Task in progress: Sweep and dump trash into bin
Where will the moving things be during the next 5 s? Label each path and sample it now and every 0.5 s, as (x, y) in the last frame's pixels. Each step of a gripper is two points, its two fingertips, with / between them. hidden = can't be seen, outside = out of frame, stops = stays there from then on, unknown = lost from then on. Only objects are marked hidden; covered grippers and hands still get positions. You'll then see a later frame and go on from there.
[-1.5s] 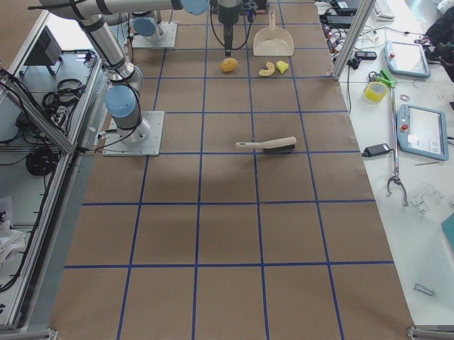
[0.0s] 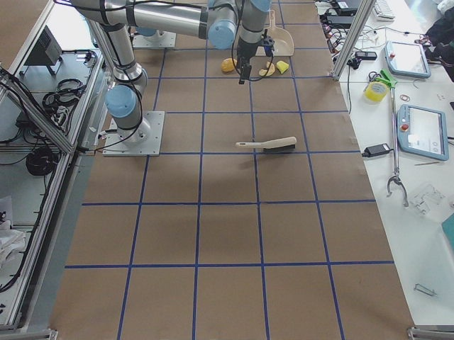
beige hand brush with black bristles: (270, 145) (270, 145) (270, 145) (270, 145) (270, 145) (271, 144) (273, 141) (276, 139) (272, 120) (268, 100) (266, 85)
robot's left gripper: outside outside outside/(269, 0) (256, 8)/(272, 9) (262, 17)/(277, 16) (265, 21)/(279, 20) (265, 23)/(279, 23) (267, 25)/(275, 25) (268, 25)/(273, 24) stops
robot's right gripper: (238, 69)/(241, 84) (245, 107)/(251, 124) (245, 131)/(252, 147) (242, 137)/(248, 151) (240, 139)/(245, 152) (241, 144)/(243, 150) (242, 145)/(243, 150) (246, 141)/(247, 145) (246, 122)/(247, 127) (240, 94)/(239, 98) (238, 75)/(237, 78)

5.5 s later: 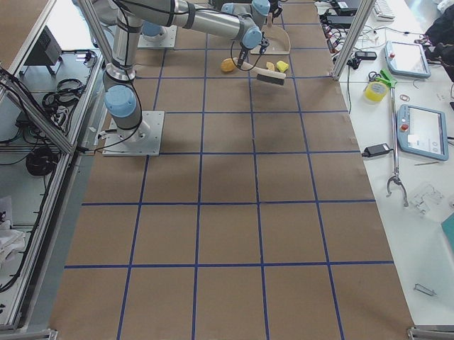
beige hand brush with black bristles: (266, 74) (264, 72) (264, 67) (264, 63) (265, 58) (263, 52) (260, 47) (265, 46) (278, 53) (283, 61) (279, 57)
curved croissant-like piece: (267, 70) (267, 69) hidden hidden hidden hidden hidden (271, 39) (272, 38) hidden hidden
yellow sponge piece: (282, 67) (282, 67) (284, 65) (286, 63) (288, 60) (289, 60) (289, 59) (289, 59) (289, 59) (289, 59) hidden
robot's right gripper: (240, 64)/(238, 67) (238, 62)/(237, 65) (238, 59)/(237, 63) (238, 58)/(237, 61) (239, 53)/(238, 57) (237, 50)/(238, 53) (235, 44)/(236, 47) (240, 45)/(241, 48) (253, 54)/(255, 58) (261, 65)/(262, 68) (254, 58)/(255, 62)

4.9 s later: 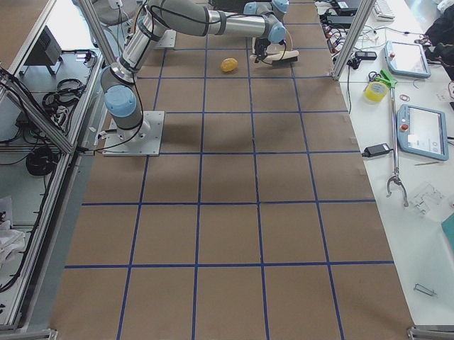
beige hand brush with black bristles: (279, 57) (277, 57) (275, 57) (272, 57) (250, 65) (228, 72) (224, 70) (224, 68) (227, 63) (236, 53) (240, 48)
beige dustpan: (272, 38) (272, 38) (272, 38) (272, 38) (262, 38) (252, 38) (244, 39) stops
orange-yellow potato-shaped lump: (229, 65) (229, 65) (229, 65) (229, 65) (229, 65) (229, 65) (229, 65) (230, 63) (235, 58) (246, 47) (251, 47)
curved croissant-like piece: hidden hidden hidden (271, 38) (262, 38) (252, 38) (244, 39) (242, 40) (242, 40) (244, 40) hidden
yellow sponge piece: hidden hidden hidden (270, 43) (262, 44) (253, 44) (245, 46) (243, 46) (244, 46) (250, 44) hidden
robot's left gripper: (268, 23)/(273, 23) (268, 23)/(273, 23) (268, 22)/(273, 22) (267, 22)/(272, 22) (260, 23)/(265, 23) (248, 23)/(254, 23) (238, 25)/(243, 25) stops
robot's right gripper: (255, 60)/(256, 63) (244, 48)/(245, 51) (245, 48)/(246, 51) (247, 53)/(247, 56) (224, 61)/(223, 65) (202, 64)/(201, 67) (195, 60)/(193, 63) (196, 61)/(194, 63) (203, 57)/(201, 60) (213, 49)/(212, 52) (216, 45)/(216, 47)

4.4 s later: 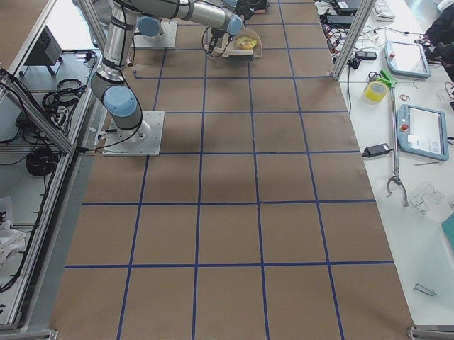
beige hand brush with black bristles: (235, 54) (239, 49) (244, 44) (249, 45) (257, 63) (265, 95) (272, 123) (273, 133) (274, 143) stops
beige dustpan: (243, 40) (244, 40) (245, 39) (246, 38) (247, 36) (250, 21) (253, 8) hidden hidden hidden hidden
orange-yellow potato-shaped lump: (245, 47) (250, 47) (254, 47) (258, 47) (261, 43) (263, 27) (265, 14) hidden hidden hidden hidden
curved croissant-like piece: (244, 40) hidden hidden hidden hidden hidden (253, 11) hidden hidden hidden hidden
yellow sponge piece: (250, 44) hidden hidden hidden hidden hidden (259, 11) hidden hidden hidden hidden
robot's left gripper: (238, 26)/(244, 26) (239, 25)/(244, 25) (242, 23)/(247, 23) (242, 23)/(247, 23) (244, 22)/(250, 22) (250, 9)/(255, 9) outside outside outside outside outside
robot's right gripper: (211, 51)/(209, 53) (217, 45)/(216, 48) (215, 43)/(215, 46) (223, 43)/(222, 46) (228, 61)/(227, 64) (236, 92)/(235, 96) (241, 126)/(241, 131) (241, 138)/(241, 142) (242, 141)/(242, 145) (243, 142)/(244, 147) (246, 136)/(248, 149)

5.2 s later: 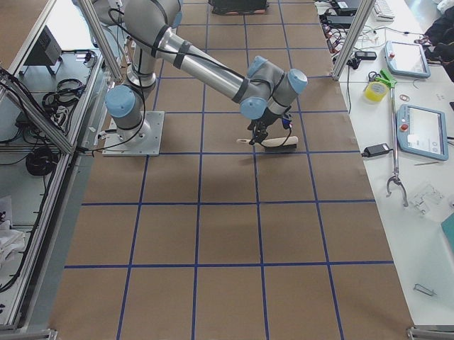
beige dustpan: hidden hidden hidden hidden hidden hidden hidden hidden (260, 14) (263, 21) (267, 28)
robot's left gripper: outside outside outside outside outside outside outside outside outside (261, 9)/(266, 9) (265, 16)/(270, 16)
robot's right gripper: (249, 130)/(250, 144) (250, 100)/(251, 116) (244, 66)/(243, 81) (240, 42)/(240, 56) (255, 40)/(256, 55) (273, 45)/(273, 59) (265, 41)/(264, 55) (252, 40)/(252, 55) stops

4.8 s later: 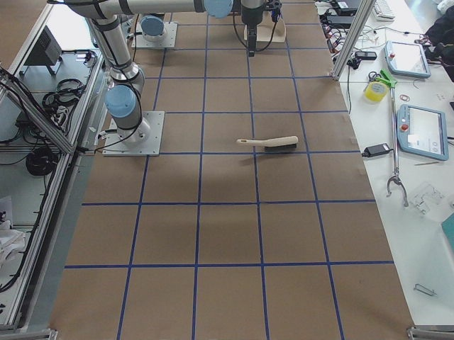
beige dustpan: (266, 26) (268, 31) (271, 36) (273, 40) stops
robot's left gripper: (264, 12)/(269, 12) (266, 23)/(271, 23) (270, 25)/(275, 25) (271, 25)/(276, 26) (270, 26)/(275, 26) (270, 26)/(275, 26) (269, 25)/(275, 25) (268, 24)/(275, 24) (269, 16)/(276, 16) (266, 4)/(276, 6) outside/(273, 5)

